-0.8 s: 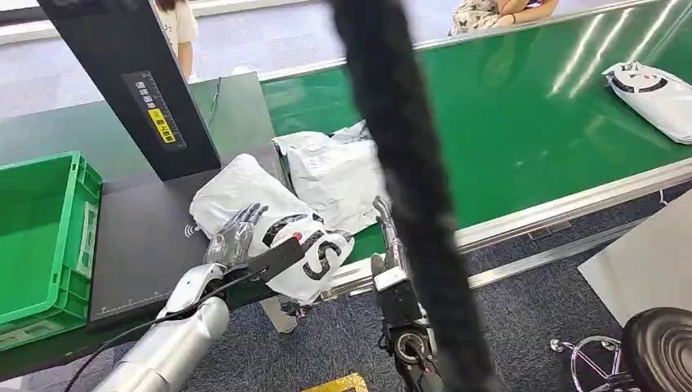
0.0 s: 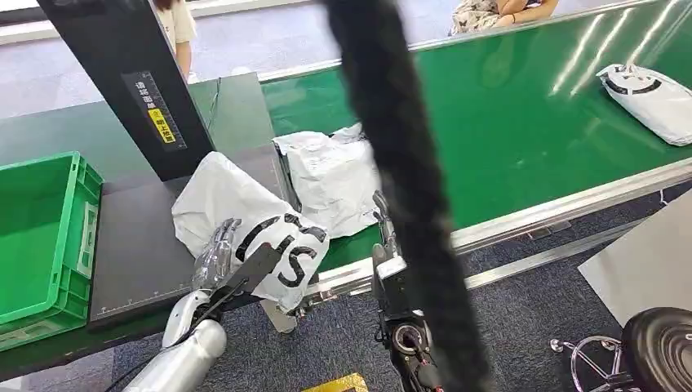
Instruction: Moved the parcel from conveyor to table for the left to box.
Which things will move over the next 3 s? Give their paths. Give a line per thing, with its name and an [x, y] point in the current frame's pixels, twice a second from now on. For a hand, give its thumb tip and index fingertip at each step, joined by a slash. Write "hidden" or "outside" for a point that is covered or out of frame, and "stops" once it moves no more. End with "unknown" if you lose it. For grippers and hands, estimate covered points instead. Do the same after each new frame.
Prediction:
white parcel with large black letters: [249, 230] [237, 231] [238, 232] [227, 233] [216, 233] [195, 230] [145, 212]
white parcel with black circular logo: [652, 103] [650, 104] [648, 105] [645, 107] [642, 108] [639, 110] [637, 110]
left robot hand: [228, 248]/[240, 220] [221, 253]/[227, 220] [222, 253]/[226, 221] [214, 254]/[215, 226] [206, 255]/[204, 231] [188, 251]/[182, 230] [138, 231]/[130, 212]
right robot hand: [376, 214]/[376, 193] [377, 213]/[378, 192] [378, 213]/[381, 192] [380, 213]/[383, 192] [382, 213]/[385, 192] [385, 214]/[388, 193] [387, 219]/[390, 197]

